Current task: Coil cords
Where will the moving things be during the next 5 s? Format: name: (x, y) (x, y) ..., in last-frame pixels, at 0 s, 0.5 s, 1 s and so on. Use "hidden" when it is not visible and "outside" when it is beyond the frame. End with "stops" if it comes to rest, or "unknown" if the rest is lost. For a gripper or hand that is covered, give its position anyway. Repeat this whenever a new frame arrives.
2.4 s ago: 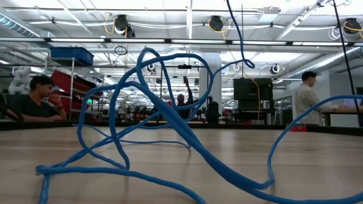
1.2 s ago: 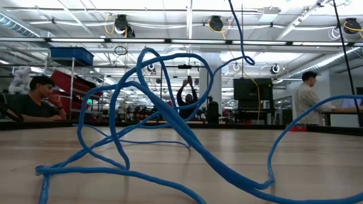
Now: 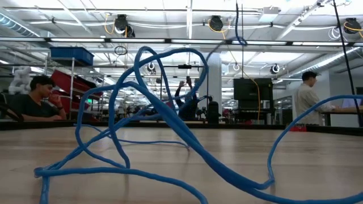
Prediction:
blue cord: (174, 131) (172, 129) (171, 128) (170, 127) (169, 125) (169, 125) (174, 126) (179, 124) (180, 118) (178, 115) (200, 117)

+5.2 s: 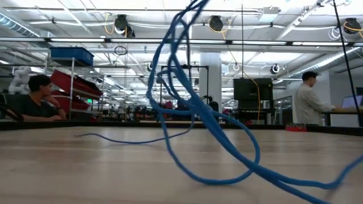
blue cord: (214, 119) (210, 108) (205, 110) (203, 112) (204, 117) (209, 121) (216, 118) (221, 117) stops

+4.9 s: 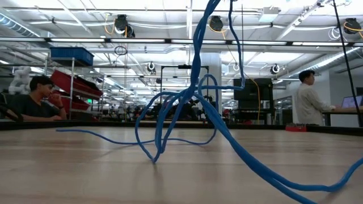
blue cord: (221, 117) (229, 126) (234, 129) (237, 129) (238, 129) (234, 122) (235, 108) (242, 92) (242, 89) (238, 100) (232, 98)

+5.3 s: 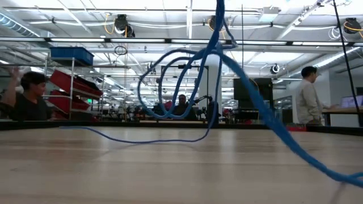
blue cord: (227, 96) (231, 112) (252, 89) (261, 78) (274, 82) (290, 91) (297, 86) (300, 73) (276, 61) (239, 47) hidden

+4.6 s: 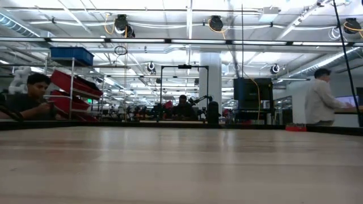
blue cord: (234, 45) hidden hidden hidden hidden (295, 131) (303, 130) stops

